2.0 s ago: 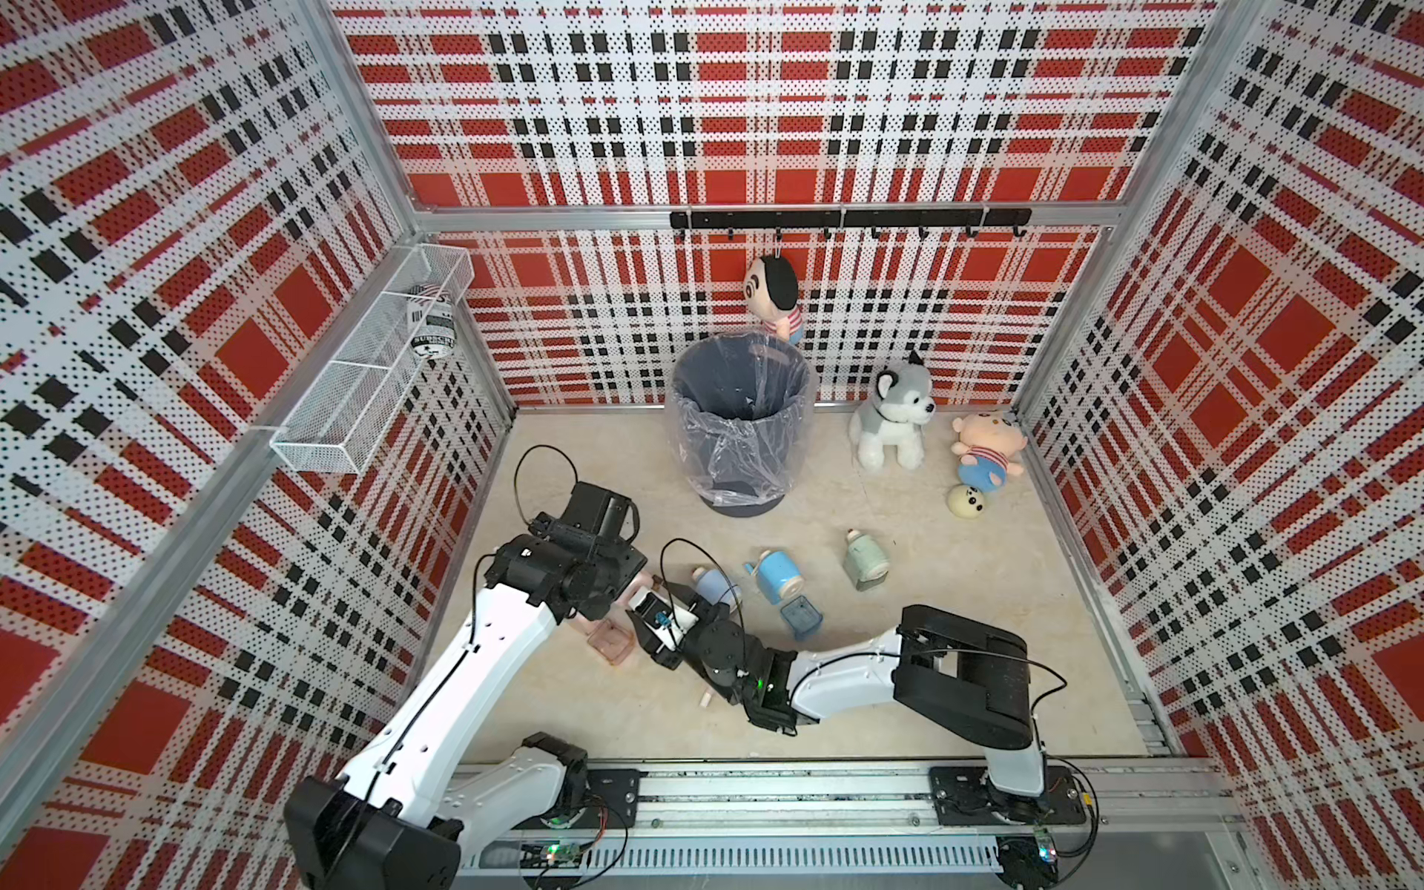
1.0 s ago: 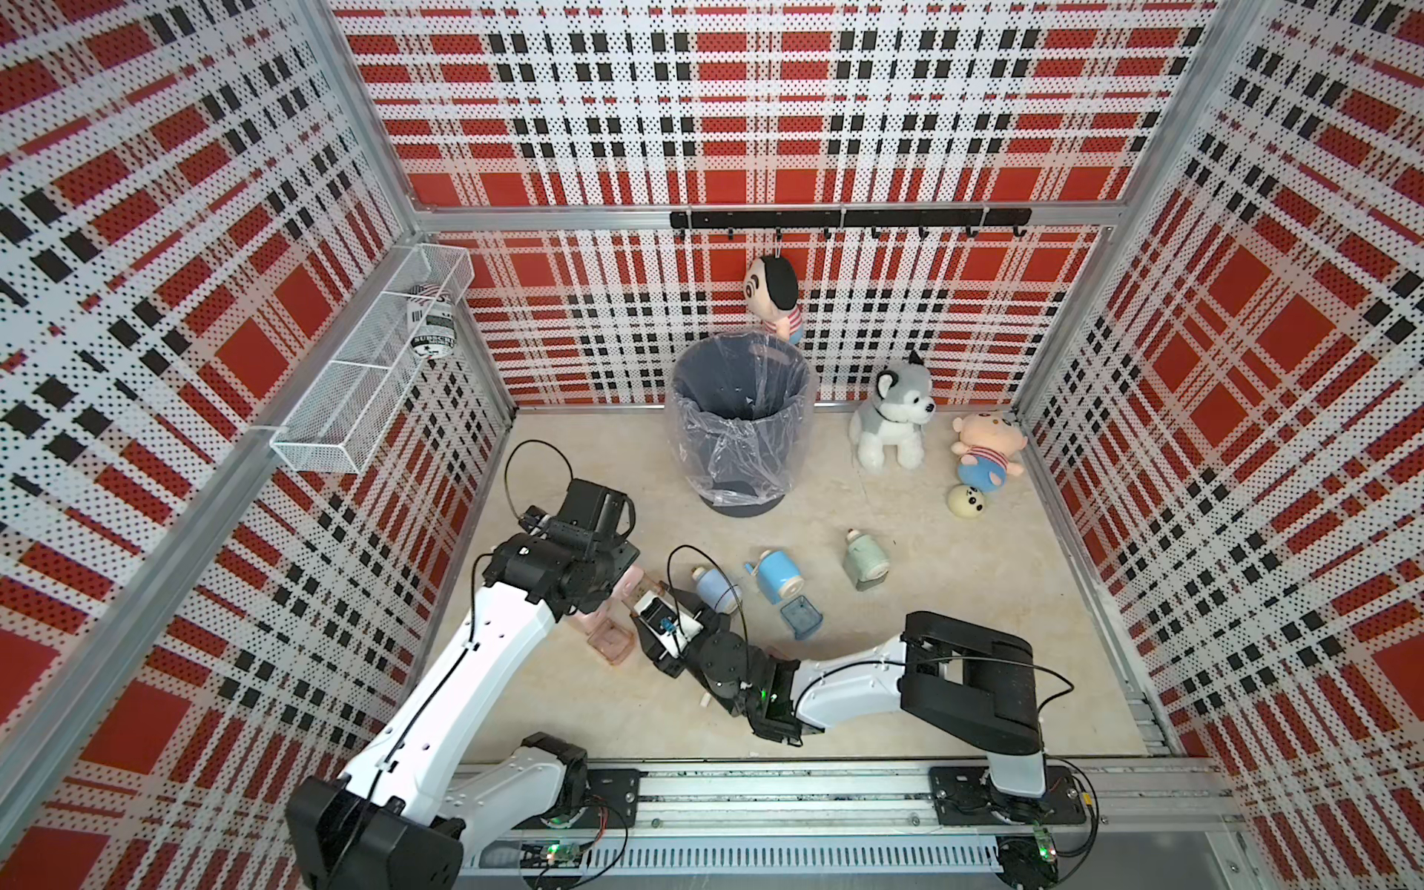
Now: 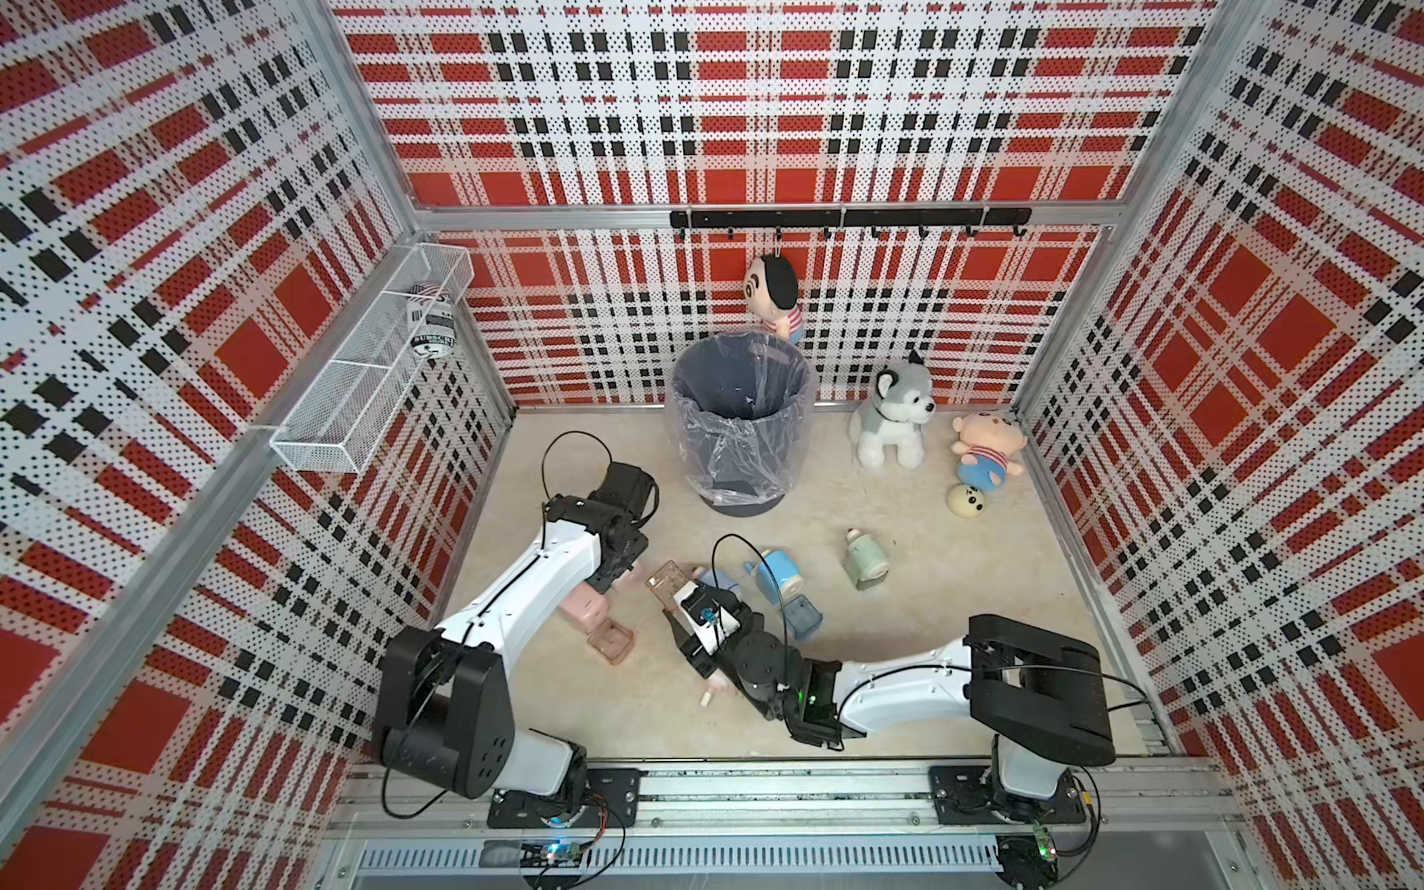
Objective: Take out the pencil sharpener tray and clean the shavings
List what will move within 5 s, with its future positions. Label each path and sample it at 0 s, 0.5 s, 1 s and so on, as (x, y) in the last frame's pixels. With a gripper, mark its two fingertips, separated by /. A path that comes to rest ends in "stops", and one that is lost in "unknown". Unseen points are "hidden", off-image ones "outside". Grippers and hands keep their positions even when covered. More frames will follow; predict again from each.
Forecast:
translucent pink shavings tray: (670, 585) (674, 587) (679, 581) (690, 550) (708, 495) (722, 418) (716, 373) (713, 366) (716, 385) (726, 379) (738, 382)
robot's left gripper: (598, 576)/(622, 550) (611, 581)/(635, 559) (608, 582)/(640, 553) (594, 552)/(637, 508) (595, 537)/(638, 497) (635, 551)/(679, 526) (635, 546)/(676, 523) (624, 550)/(664, 525) stops
robot's right gripper: (666, 613)/(694, 587) (672, 611)/(700, 586) (676, 607)/(704, 583) (686, 589)/(715, 567) (688, 520)/(719, 502) (718, 408)/(748, 410) (705, 367)/(725, 387) (713, 352)/(719, 384) (724, 370)/(722, 404) (740, 368)/(732, 401) (747, 375)/(737, 407)

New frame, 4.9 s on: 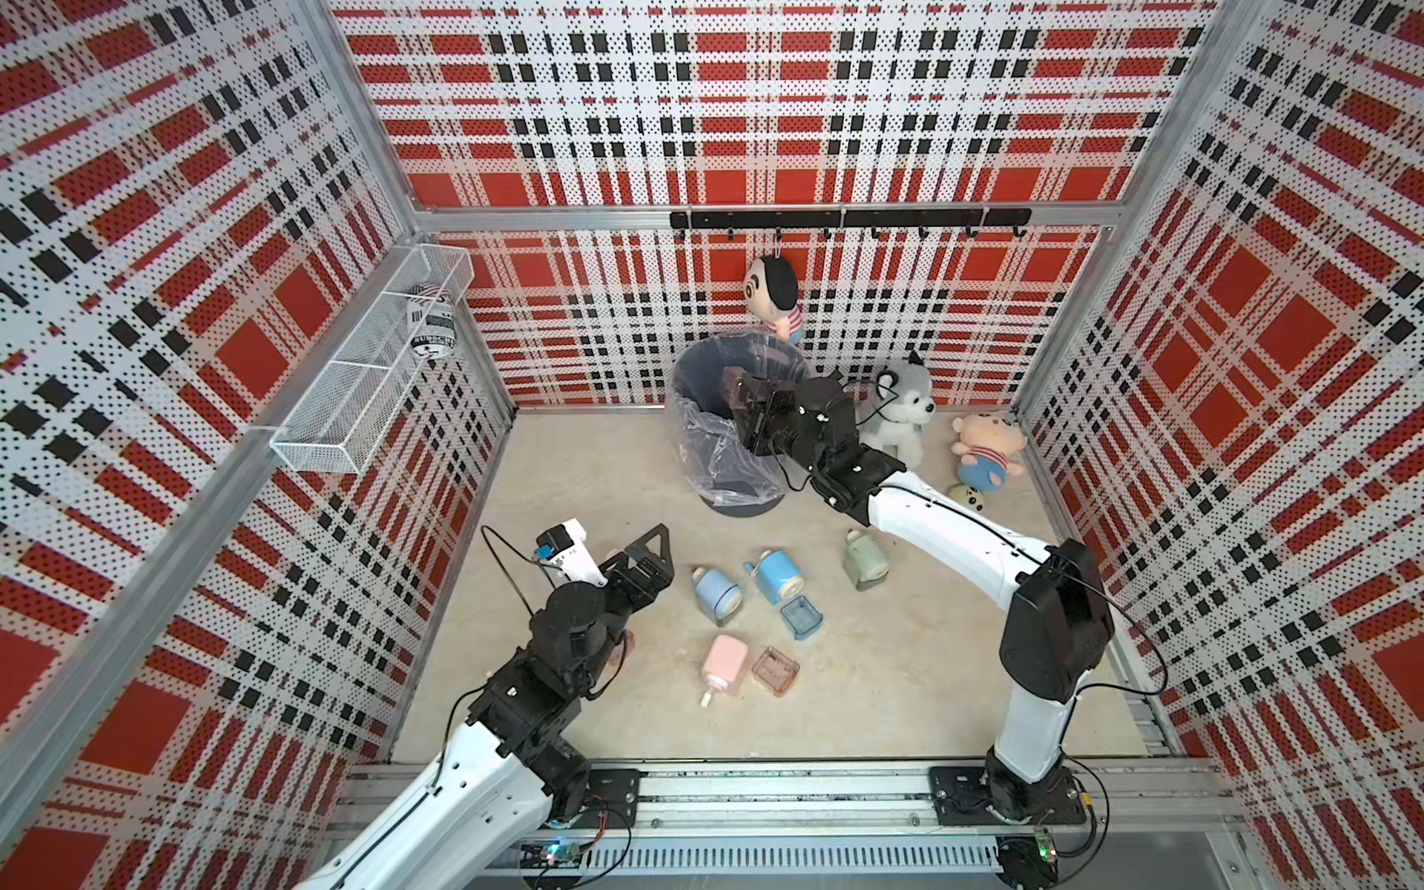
translucent pink shavings tray: (739, 392) (736, 360) (735, 391) (730, 390) (726, 389) (727, 389) (728, 391) (732, 414) (728, 516) (676, 578) (654, 598)
robot's left gripper: (627, 555)/(666, 529) (629, 556)/(669, 529) (633, 556)/(672, 530) (633, 551)/(675, 527) (632, 541)/(674, 519) (632, 542)/(675, 520) (628, 537)/(672, 515) (617, 535)/(656, 518) (600, 555)/(642, 531) (562, 571)/(592, 536) (560, 566)/(588, 533)
robot's right gripper: (747, 375)/(738, 407) (746, 340)/(734, 373) (741, 376)/(732, 407) (737, 376)/(728, 407) (736, 367)/(726, 399) (735, 372)/(726, 404) (734, 376)/(727, 407) (728, 412)/(743, 432) (719, 530)/(746, 526) (671, 600)/(699, 581) (631, 624)/(659, 600)

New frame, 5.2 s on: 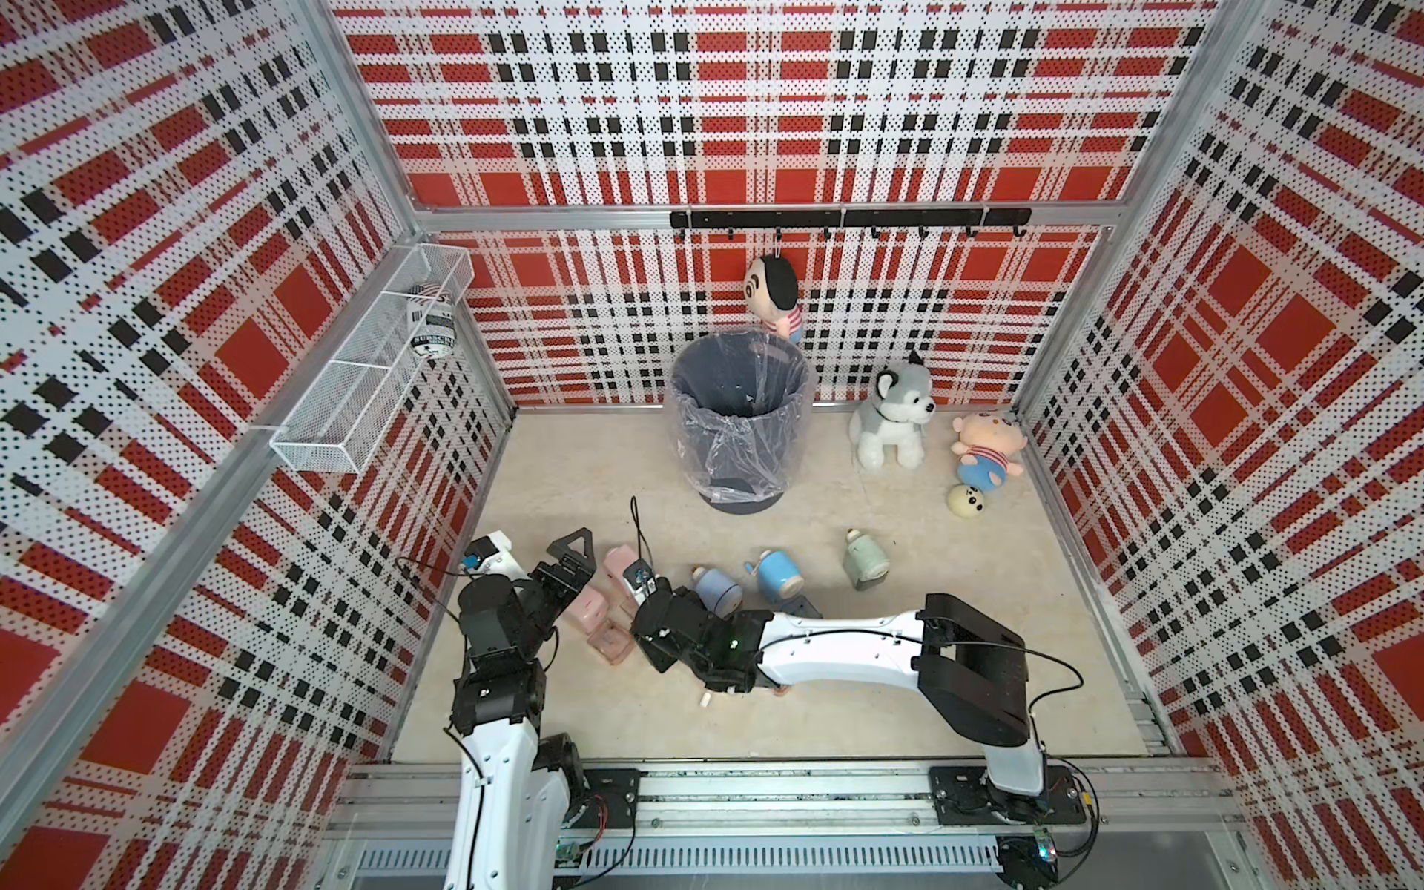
robot's left gripper: (560, 566)/(588, 532) (559, 566)/(587, 532) (559, 565)/(587, 532) (559, 565)/(587, 532) (557, 567)/(579, 531) (547, 561)/(568, 528) (619, 564)/(648, 535) (680, 568)/(722, 541) (696, 575)/(739, 537) (700, 599)/(744, 555) (699, 602)/(740, 557)
robot's right gripper: (635, 626)/(662, 603) (644, 628)/(670, 607) (643, 626)/(672, 606) (642, 635)/(676, 611) (640, 640)/(688, 605) (661, 625)/(710, 588) (746, 587)/(794, 567) (816, 543)/(861, 543) (833, 560)/(878, 557) stops

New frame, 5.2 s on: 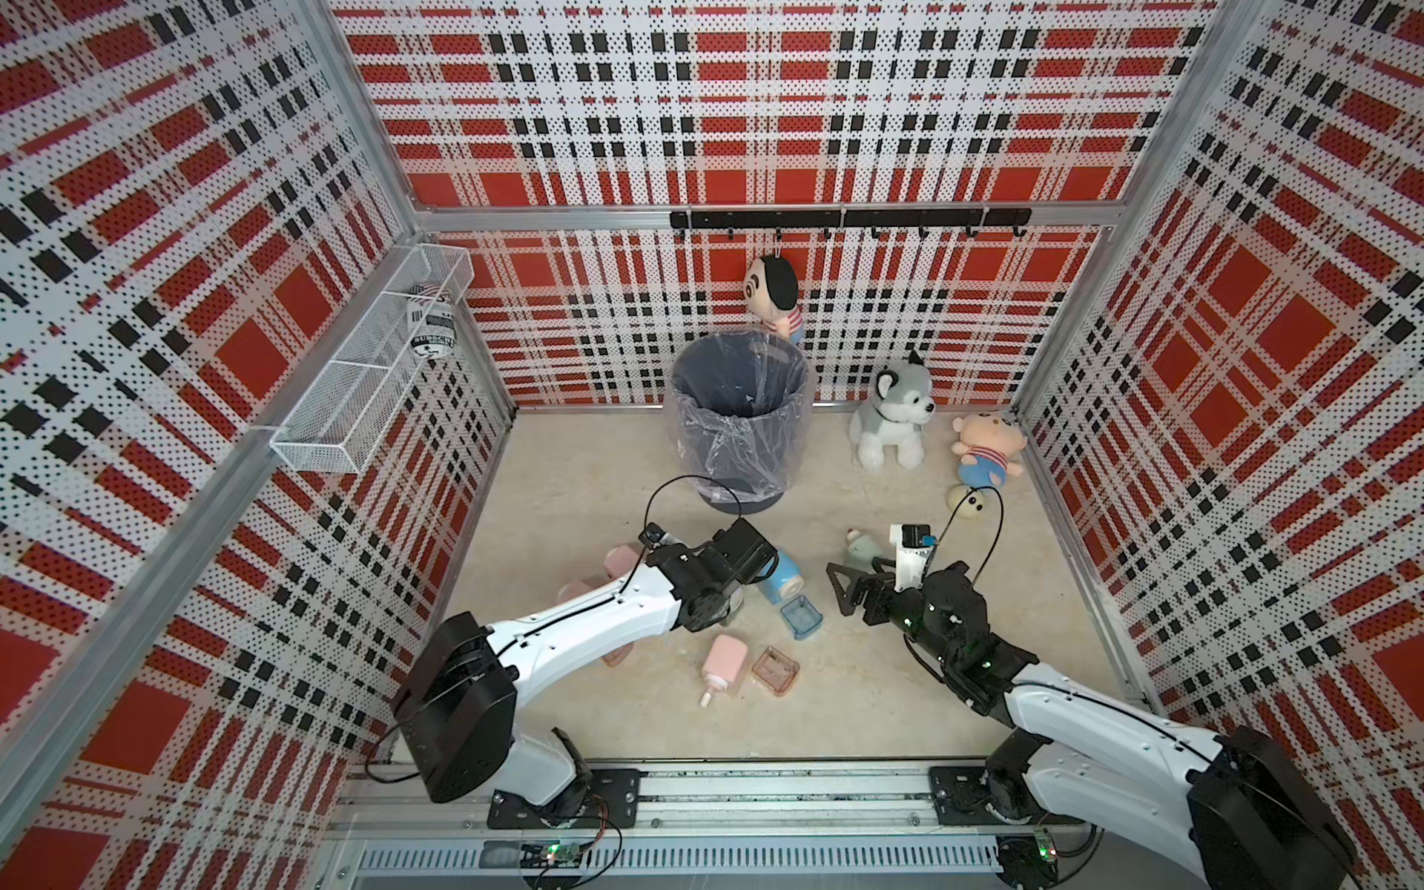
pale blue pencil sharpener: (716, 592) (721, 596) (721, 596) (721, 596) (725, 583) (725, 566) (708, 548) (685, 543) stops
translucent gray shavings tray: (725, 603) (728, 607) (728, 607) (728, 607) (732, 593) (733, 574) (719, 556) (696, 553) stops
robot's left gripper: (689, 599)/(728, 552) (686, 597)/(723, 555) (697, 603)/(729, 570) (702, 600)/(727, 575) (706, 590)/(730, 565) (715, 564)/(741, 538) (683, 545)/(708, 517) (664, 546)/(689, 517) stops
robot's right gripper: (830, 567)/(873, 562) (827, 569)/(869, 564) (825, 570)/(867, 565) (824, 570)/(865, 565) (829, 566)/(872, 562) (827, 570)/(869, 557) (794, 602)/(837, 568) (738, 597)/(785, 555) (715, 601)/(760, 553) (689, 596)/(724, 550) (684, 577)/(712, 544)

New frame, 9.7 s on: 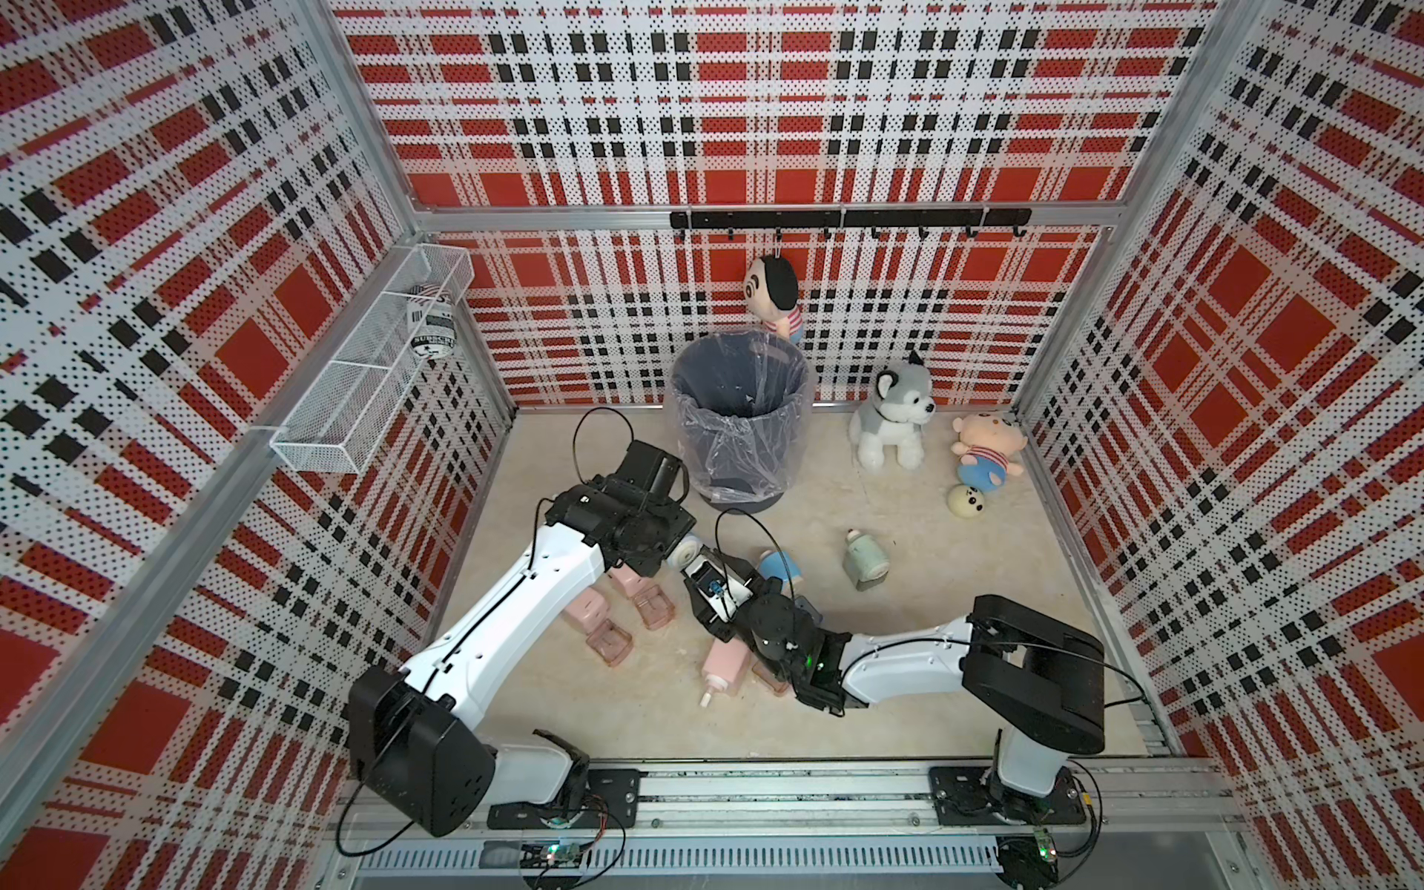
translucent gray shavings tray: (694, 556) (714, 563) (729, 568) (735, 571) (736, 572) (740, 569) (749, 561) (750, 507) (730, 414) (739, 369) (737, 371)
robot's left gripper: (659, 552)/(682, 522) (661, 543)/(683, 513) (663, 556)/(687, 530) (678, 556)/(704, 536) (678, 560)/(704, 541) (678, 557)/(715, 530) (651, 522)/(698, 483) (633, 511)/(682, 479) (635, 533)/(683, 515) stops
robot's right gripper: (687, 582)/(714, 554) (708, 592)/(736, 564) (720, 590)/(750, 564) (730, 597)/(759, 572) (732, 595)/(762, 571) (732, 595)/(762, 571) (740, 584)/(771, 561) (736, 497)/(769, 480) (720, 409)/(751, 402) (723, 367)/(750, 378) (730, 364)/(745, 392)

